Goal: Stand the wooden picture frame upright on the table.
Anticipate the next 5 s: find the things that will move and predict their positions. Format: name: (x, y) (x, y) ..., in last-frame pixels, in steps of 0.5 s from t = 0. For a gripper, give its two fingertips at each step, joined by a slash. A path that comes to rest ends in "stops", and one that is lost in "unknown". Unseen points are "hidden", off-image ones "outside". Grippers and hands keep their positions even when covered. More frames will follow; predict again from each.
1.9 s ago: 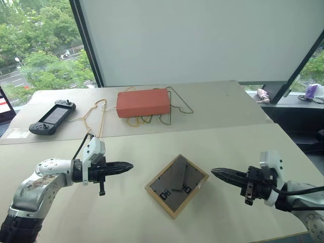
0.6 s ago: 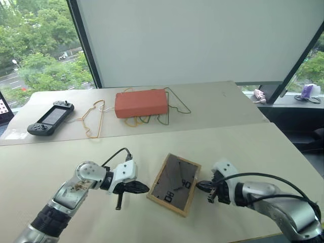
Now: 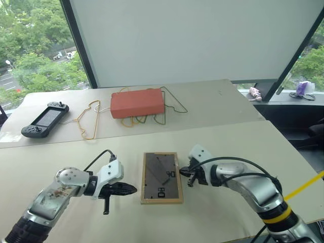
wooden picture frame: (161, 178) (159, 178) (162, 178) (162, 178) (162, 178) (163, 178) (163, 180) (160, 182) (153, 179) (151, 176) (153, 173)
left gripper: (137, 189)/(137, 191) (137, 190)/(137, 191) (125, 177)/(125, 178) (128, 174)/(128, 180) (138, 160)/(135, 179) (143, 165)/(139, 186) (145, 174)/(142, 193) (141, 177)/(136, 196) (145, 176)/(140, 196) (143, 181)/(139, 194) (146, 181)/(142, 192)
right gripper: (179, 172)/(180, 170) (175, 171)/(176, 170) (206, 175)/(206, 174) (198, 175)/(199, 174) (193, 186)/(193, 185) (187, 188)/(188, 187) (182, 189)/(182, 188) (180, 195)/(180, 193) (172, 195)/(172, 193) (178, 191)/(179, 190) (174, 154)/(175, 153)

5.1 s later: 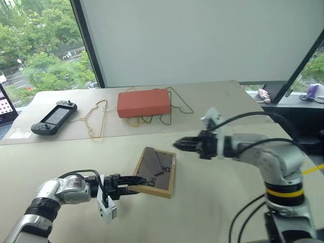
wooden picture frame: (154, 172) (154, 172) (156, 172) (155, 165) (154, 166) (154, 169) (155, 169) (158, 172) (159, 171) (158, 170) (157, 168)
left gripper: (147, 180)/(142, 191) (148, 180)/(144, 191) (150, 181)/(145, 192) (148, 173)/(144, 185) (148, 173)/(144, 184) (148, 177)/(143, 188) (148, 178)/(144, 189) (151, 180)/(146, 191) (151, 180)/(147, 191) (151, 179)/(146, 190) (150, 177)/(145, 188)
right gripper: (173, 145)/(174, 144) (156, 167)/(157, 166) (149, 166)/(150, 164) (174, 179)/(176, 163) (178, 174)/(183, 152) (164, 144)/(168, 136) (146, 163)/(148, 160) (149, 167)/(151, 164) (173, 168)/(176, 164) (184, 181)/(185, 161) (175, 185)/(175, 162)

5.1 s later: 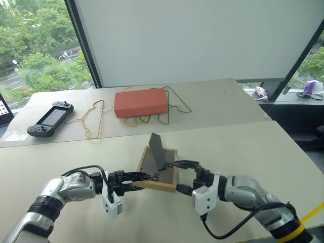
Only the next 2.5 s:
wooden picture frame: (157, 168) (155, 162) (159, 155) (167, 146) stops
left gripper: (150, 176)/(145, 187) (149, 169)/(145, 181) (145, 163)/(146, 178) (139, 157)/(146, 176) (135, 157)/(144, 178) (134, 158)/(143, 179)
right gripper: (172, 186)/(172, 163) (169, 179)/(167, 163) (172, 163)/(173, 155) (179, 143)/(181, 140) (186, 139)/(190, 136) (202, 141)/(208, 135)

